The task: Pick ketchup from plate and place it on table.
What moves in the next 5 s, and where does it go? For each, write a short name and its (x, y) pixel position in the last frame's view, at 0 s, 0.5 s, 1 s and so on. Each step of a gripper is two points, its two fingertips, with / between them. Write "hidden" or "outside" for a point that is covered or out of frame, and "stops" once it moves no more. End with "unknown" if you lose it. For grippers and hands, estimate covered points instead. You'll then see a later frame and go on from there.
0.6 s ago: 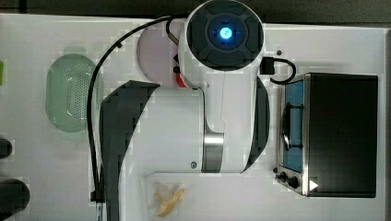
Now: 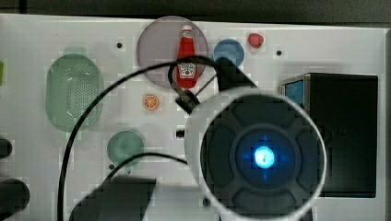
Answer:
gripper: (228, 142)/(194, 109) (215, 105)/(187, 81) (206, 99)/(180, 88) (207, 82)/(180, 76) (207, 66)/(181, 63) (201, 64)/(177, 62) (199, 63)/(180, 62) (198, 59)/(181, 59) (195, 67)/(176, 65) (211, 52)/(184, 48) (229, 94)/(203, 88)

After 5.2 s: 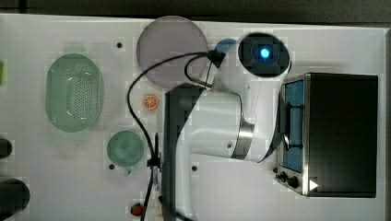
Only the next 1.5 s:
gripper: (230, 111)/(208, 105) (227, 132)/(209, 126) (223, 132)/(205, 126) (225, 132)/(201, 124)

